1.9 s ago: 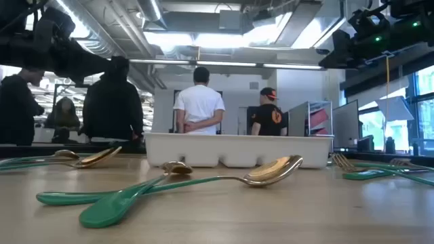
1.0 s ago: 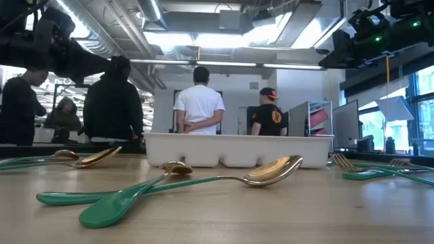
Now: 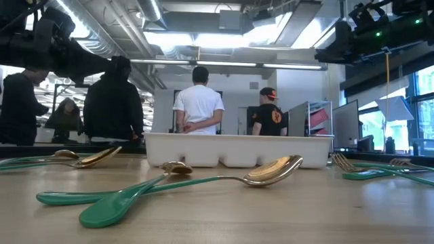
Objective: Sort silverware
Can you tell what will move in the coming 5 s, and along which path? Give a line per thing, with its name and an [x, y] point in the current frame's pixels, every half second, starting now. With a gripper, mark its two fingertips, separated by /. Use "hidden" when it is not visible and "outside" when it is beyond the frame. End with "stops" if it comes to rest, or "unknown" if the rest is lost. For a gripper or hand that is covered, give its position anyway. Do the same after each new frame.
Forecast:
white cutlery tray: [238, 150] [238, 150] [238, 150] [238, 150] [238, 150] [238, 150] [238, 150] [238, 150] [216, 150] [211, 150] [211, 150]
green-handled gold fork: [387, 170] [387, 170] [387, 170] [387, 170] [387, 170] [387, 170] [387, 170] [386, 170] [379, 170] [382, 155] [348, 107]
robot's right gripper: [314, 56]/[318, 59] [312, 54]/[315, 57] [303, 9]/[301, 18] [304, 29]/[308, 42] [358, 104]/[370, 110] [401, 158]/[413, 159] [384, 165]/[395, 165] [390, 183]/[402, 183] [399, 184]/[401, 184] [405, 160]/[406, 160] [335, 95]/[336, 96]

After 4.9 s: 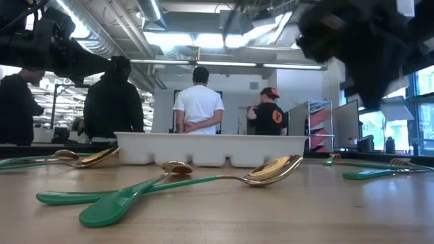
white cutlery tray: [211, 150] [211, 150] [211, 150] [211, 150] [211, 150] [211, 150] [211, 150] [215, 150] [221, 150] stops
green-handled gold fork: [366, 108] [275, 102] hidden hidden hidden hidden hidden hidden hidden hidden hidden
robot's left gripper: [116, 69]/[116, 69] [116, 69]/[116, 69] [116, 70]/[116, 70] [116, 70]/[116, 70] [116, 70]/[116, 70] [116, 71]/[116, 71] [117, 76]/[117, 76] [117, 79]/[117, 78] [105, 70]/[105, 70] [86, 56]/[86, 56] [43, 125]/[42, 125]
robot's right gripper: [365, 107]/[366, 108] [253, 93]/[254, 94] [236, 127]/[238, 128] [241, 143]/[243, 143] [246, 146]/[247, 146] [237, 156]/[242, 157] [236, 157]/[243, 158] [250, 141]/[257, 142] [247, 96]/[252, 99] [261, 76]/[261, 77] [307, 58]/[304, 58]

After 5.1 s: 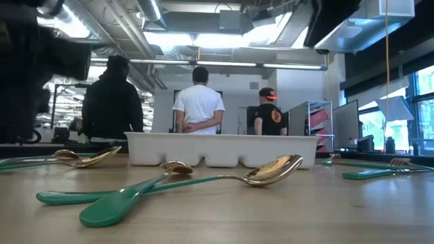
white cutlery tray: [222, 150] [222, 150] [222, 150] [222, 150] [222, 150] [222, 150] [222, 150] [222, 150] [222, 150] [227, 150] [237, 150]
green-handled gold spoon: [60, 161] [60, 161] [60, 161] [60, 161] [60, 161] [61, 161] [63, 154] [97, 118] [155, 93] [193, 112] [198, 131]
robot's left gripper: [26, 143]/[26, 143] [47, 145]/[47, 145] [49, 151]/[49, 149] [60, 165]/[61, 161] [59, 174]/[59, 173] [53, 177]/[53, 176] [56, 171]/[56, 171] [100, 109]/[100, 108] [182, 102]/[182, 102] [201, 119]/[201, 119] [196, 138]/[197, 137]
robot's right gripper: [311, 45]/[308, 46] [333, 14]/[328, 16] [338, 11]/[333, 15] [339, 12]/[333, 15] [339, 12]/[333, 15] [339, 12]/[333, 15] [339, 12]/[333, 15] [340, 14]/[334, 16] [339, 2]/[335, 4] outside [344, 4]/[342, 5]

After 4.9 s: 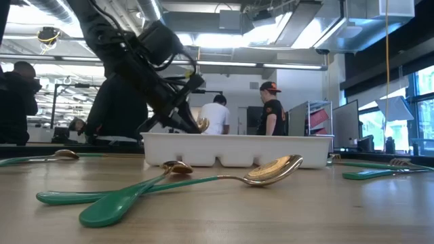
robot's left gripper: [199, 135]/[199, 135] [198, 136]/[200, 135] [208, 126]/[208, 126] [218, 70]/[218, 70] [218, 38]/[218, 38] [211, 42]/[211, 42] [210, 57]/[210, 57] [210, 58]/[210, 57] [209, 59]/[209, 58] [209, 59]/[209, 59] [209, 54]/[209, 53]
robot's right gripper: outside/[341, 1] [348, 19]/[345, 19] [348, 18]/[345, 19] [364, 44]/[360, 46] [395, 66]/[384, 71] outside outside outside outside outside outside

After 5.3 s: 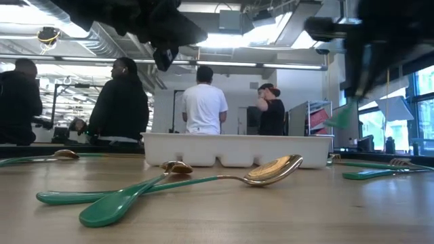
green-handled gold fork: [348, 108] [290, 110] [269, 119] [259, 128] [255, 131] hidden hidden hidden hidden hidden hidden
robot's left gripper: [207, 38]/[207, 38] [186, 22]/[186, 22] [179, 23]/[179, 23] [177, 33]/[177, 32] [175, 36]/[175, 35] [173, 40]/[173, 40] [172, 42]/[171, 42] [172, 42]/[171, 42] [172, 43]/[172, 43] [178, 51]/[178, 51] [175, 56]/[175, 56]
robot's right gripper: [353, 103]/[351, 102] [296, 100]/[295, 99] [268, 106]/[267, 106] [260, 131]/[258, 131] [259, 133]/[256, 132] [254, 143]/[251, 142] [265, 146]/[262, 146] [260, 145]/[257, 144] [254, 142]/[242, 138] [278, 114]/[268, 111] [323, 92]/[314, 95]

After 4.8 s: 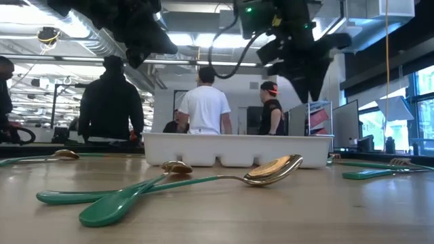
robot's left gripper: [176, 52]/[176, 52] [169, 61]/[169, 60] [195, 75]/[195, 74] [195, 79]/[195, 79] stops
robot's right gripper: [316, 101]/[307, 102] [344, 73]/[333, 82] [397, 123]/[381, 126] [402, 143]/[386, 138] [355, 128]/[343, 121] [341, 136]/[332, 131] [332, 143]/[324, 141] [339, 158]/[330, 154] [333, 155]/[324, 151] [328, 158]/[319, 154] [327, 161]/[326, 161]

